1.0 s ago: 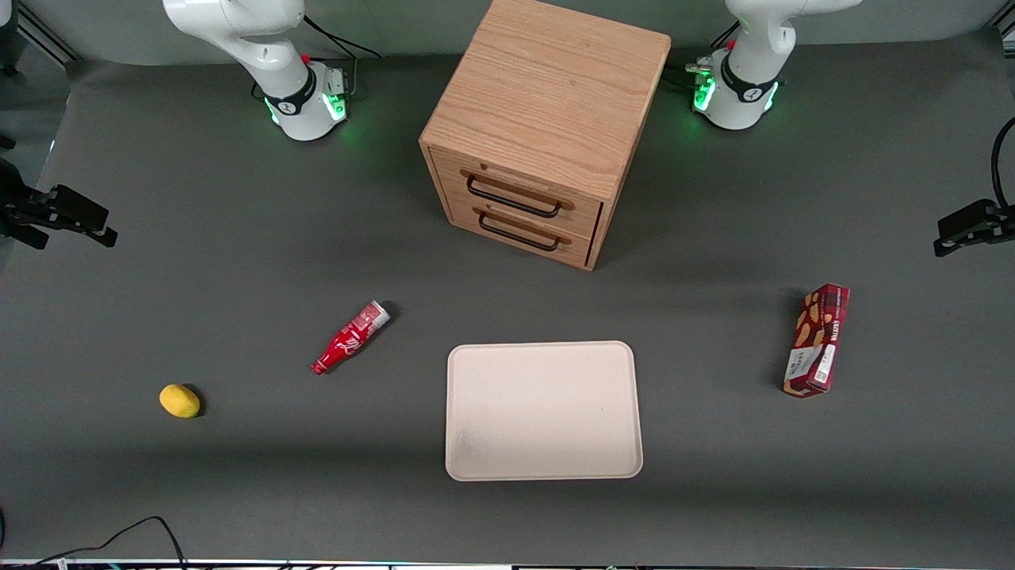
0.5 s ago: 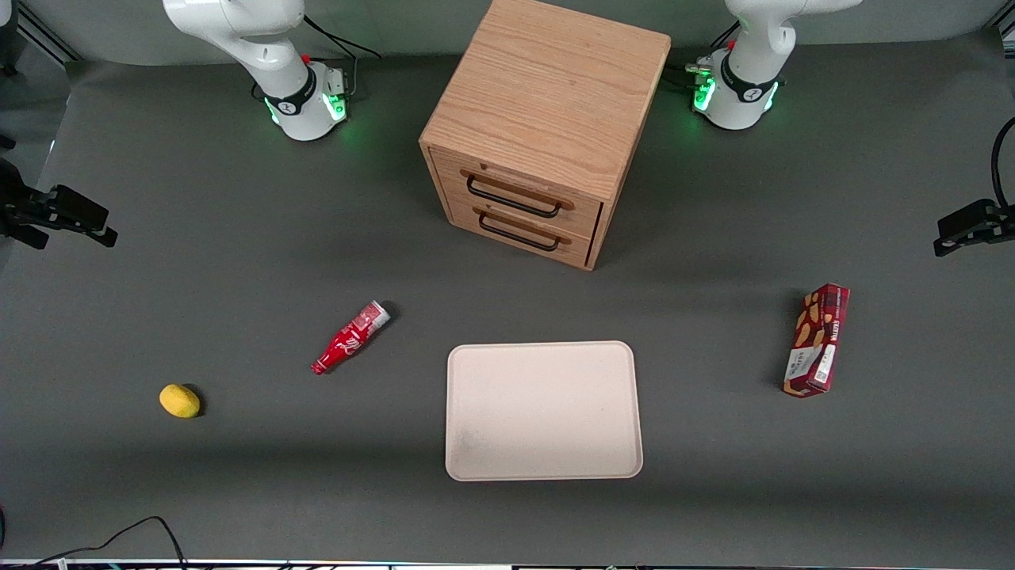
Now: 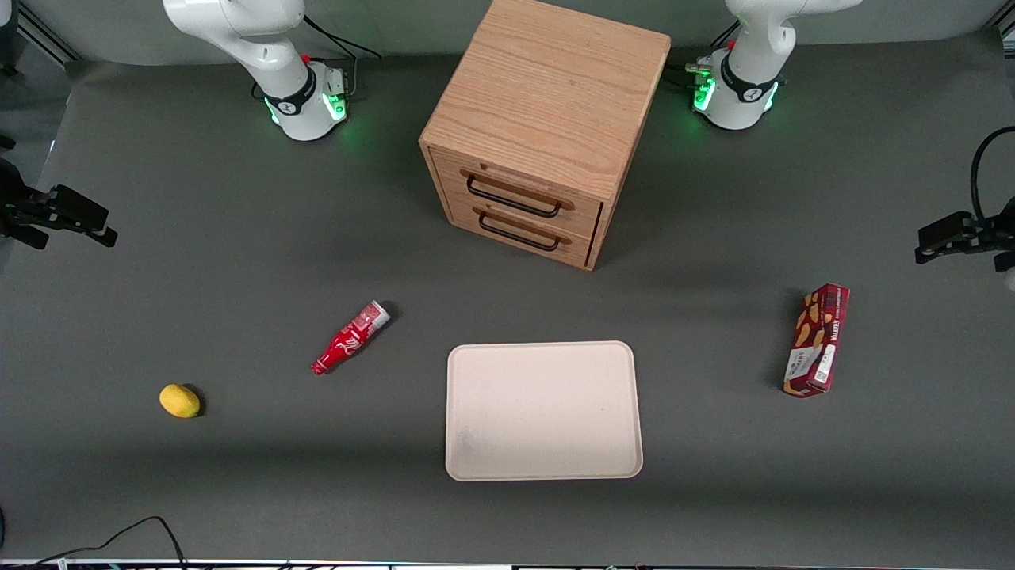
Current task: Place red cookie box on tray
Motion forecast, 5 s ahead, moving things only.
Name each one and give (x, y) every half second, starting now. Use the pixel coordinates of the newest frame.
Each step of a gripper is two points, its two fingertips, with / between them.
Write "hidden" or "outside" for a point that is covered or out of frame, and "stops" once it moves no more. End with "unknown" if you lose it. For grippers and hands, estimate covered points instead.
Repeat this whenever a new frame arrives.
red cookie box: (817, 339) (817, 339) (817, 339) (817, 339) (817, 339) (817, 339) (819, 341) (828, 343) (871, 323) (859, 312) (685, 356)
gripper: (920, 257)/(994, 264) (878, 299)/(940, 315) (839, 321)/(892, 338) (822, 330)/(871, 345) (804, 337)/(850, 352) (804, 337)/(849, 352) (816, 344)/(832, 349) (825, 348)/(829, 349) (866, 330)/(871, 331) (865, 314)/(870, 316) (672, 367)/(677, 367)

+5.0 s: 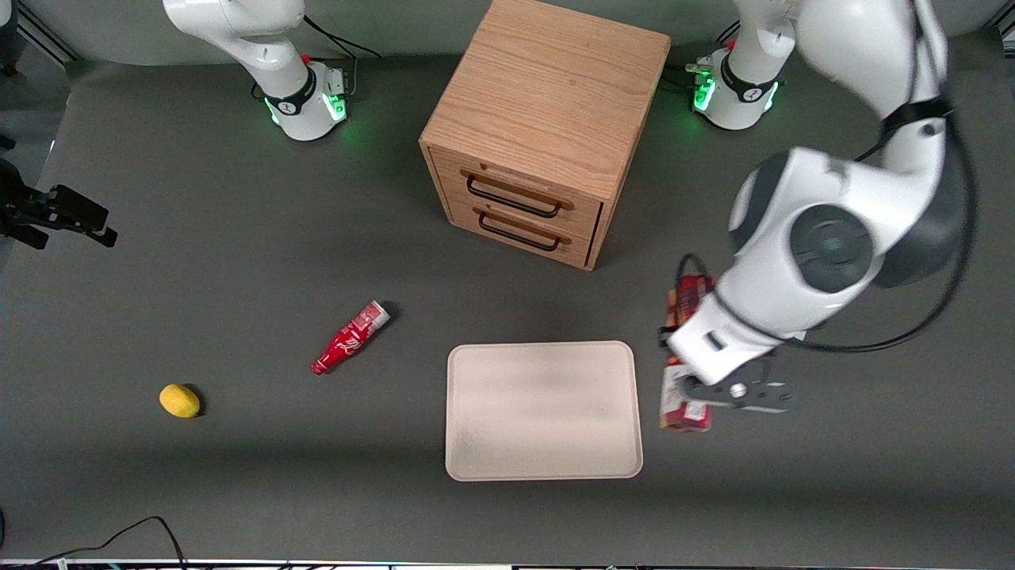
red cookie box: (690, 353) (624, 394) (613, 412) stops
gripper: (682, 362)/(687, 362) (619, 400)/(624, 400) (611, 417)/(615, 417) (615, 424)/(622, 424) (599, 423)/(640, 426) (625, 416)/(675, 418) (716, 381)/(777, 385) (810, 330)/(872, 335) (862, 271)/(925, 276) (885, 248)/(954, 254) (887, 237)/(956, 243)

